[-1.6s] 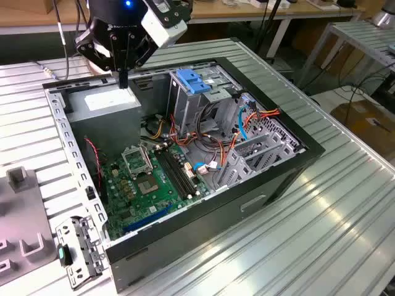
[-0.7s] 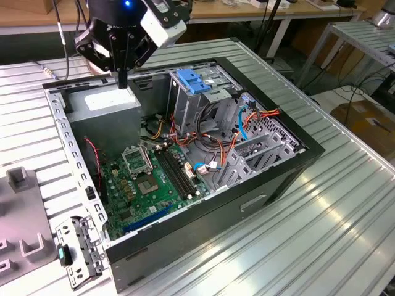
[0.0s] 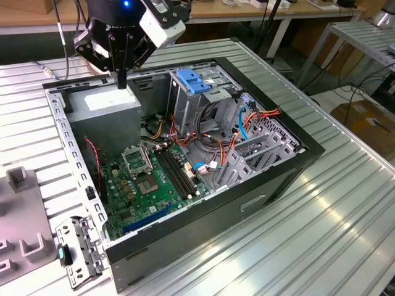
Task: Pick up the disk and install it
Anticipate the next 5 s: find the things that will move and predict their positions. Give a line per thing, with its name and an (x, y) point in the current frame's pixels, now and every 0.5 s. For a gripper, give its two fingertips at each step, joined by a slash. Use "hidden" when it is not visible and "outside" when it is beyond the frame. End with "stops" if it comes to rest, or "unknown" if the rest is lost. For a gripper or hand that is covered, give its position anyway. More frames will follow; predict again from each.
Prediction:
gripper: (124, 88)/(123, 88) (123, 89)/(123, 89) (122, 89)/(122, 89) (121, 89)/(121, 89) (119, 90)/(119, 90) (118, 90)/(118, 90) (116, 90)/(116, 90) (115, 91)/(114, 91) (114, 91)/(113, 91) stops

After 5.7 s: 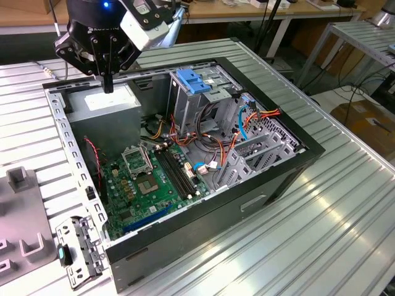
gripper: (111, 93)/(110, 93) (107, 94)/(106, 94) (101, 95)/(100, 95) (96, 96)/(95, 96) (90, 97)/(90, 97) (85, 99)/(84, 99) (79, 100)/(79, 100) (74, 102)/(74, 102) (72, 103)/(71, 103) (68, 104)/(67, 104) (62, 106)/(62, 106)

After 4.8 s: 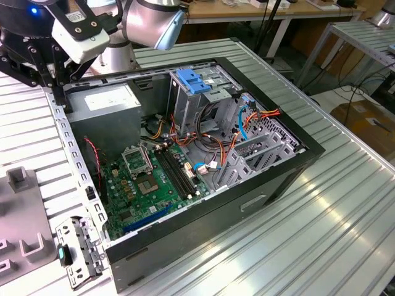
gripper: (64, 105)/(63, 105) (60, 106)/(59, 106) (56, 108)/(55, 108) (51, 109)/(50, 109) (47, 110)/(46, 110) (41, 112)/(41, 112) (32, 115)/(32, 115) (10, 119)/(10, 119) outside outside outside

